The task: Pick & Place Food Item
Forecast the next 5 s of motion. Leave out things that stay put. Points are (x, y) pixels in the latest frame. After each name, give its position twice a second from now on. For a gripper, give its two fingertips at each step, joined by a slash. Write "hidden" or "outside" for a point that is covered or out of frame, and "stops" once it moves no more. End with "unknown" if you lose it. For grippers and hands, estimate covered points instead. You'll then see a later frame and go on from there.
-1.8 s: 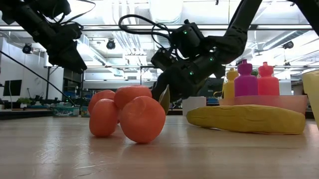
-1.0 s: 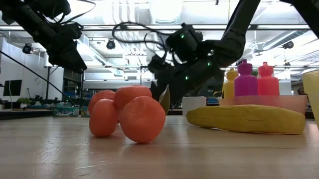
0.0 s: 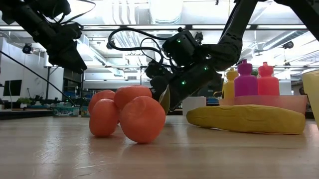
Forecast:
robot's right gripper: (132, 118)/(135, 119) (132, 118)/(134, 119) (131, 106)/(133, 108) (158, 68)/(161, 72) (213, 36)/(214, 45) (312, 5)/(316, 22) outside outside outside outside outside

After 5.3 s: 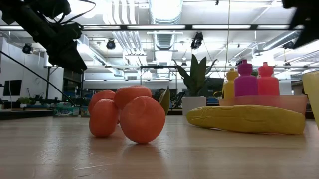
robot's right gripper: (291, 31)/(295, 48) (232, 20)/(234, 31) (183, 31)/(187, 39) (139, 52)/(148, 57) (121, 73)/(131, 77) (122, 94)/(133, 96) (121, 95)/(132, 96) (121, 95)/(132, 96) (120, 96)/(130, 96) (118, 95)/(133, 98) (118, 109)/(133, 112)

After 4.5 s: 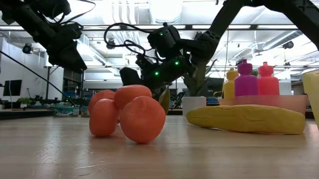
small red fruit: hidden hidden hidden hidden hidden (138, 67) (160, 42) (216, 13) hidden hidden hidden
robot's right gripper: (118, 95)/(133, 98) (118, 109)/(133, 112) (117, 112)/(132, 114) (120, 113)/(129, 114) (121, 113)/(128, 114) (124, 86)/(130, 88) (152, 40)/(156, 45) (205, 8)/(204, 19) outside outside outside

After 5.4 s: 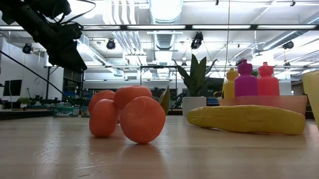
robot's right gripper: outside outside outside outside outside outside (252, 28)/(242, 36) (194, 32)/(190, 40) (183, 31)/(177, 41) (148, 11)/(144, 30) (125, 37)/(125, 58)

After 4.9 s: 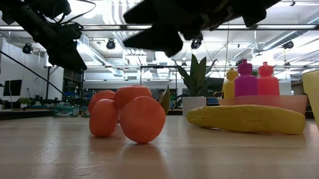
bunch of oranges with leaf: (130, 114) (130, 114) (131, 115) (131, 115) (133, 115) (151, 86) (190, 40) hidden hidden hidden hidden
robot's right gripper: (128, 20)/(127, 43) (118, 83)/(122, 93) (129, 98)/(131, 103) (129, 98)/(131, 103) (129, 99)/(130, 102) (131, 89)/(132, 94) (183, 25)/(179, 37) (271, 10)/(265, 27) outside outside outside

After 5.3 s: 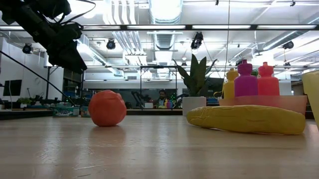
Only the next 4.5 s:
robot's right gripper: outside outside outside outside outside/(276, 24) (231, 16)/(238, 41) (213, 48)/(227, 63) (205, 77)/(224, 85) (213, 111)/(232, 113) (219, 120)/(235, 119)

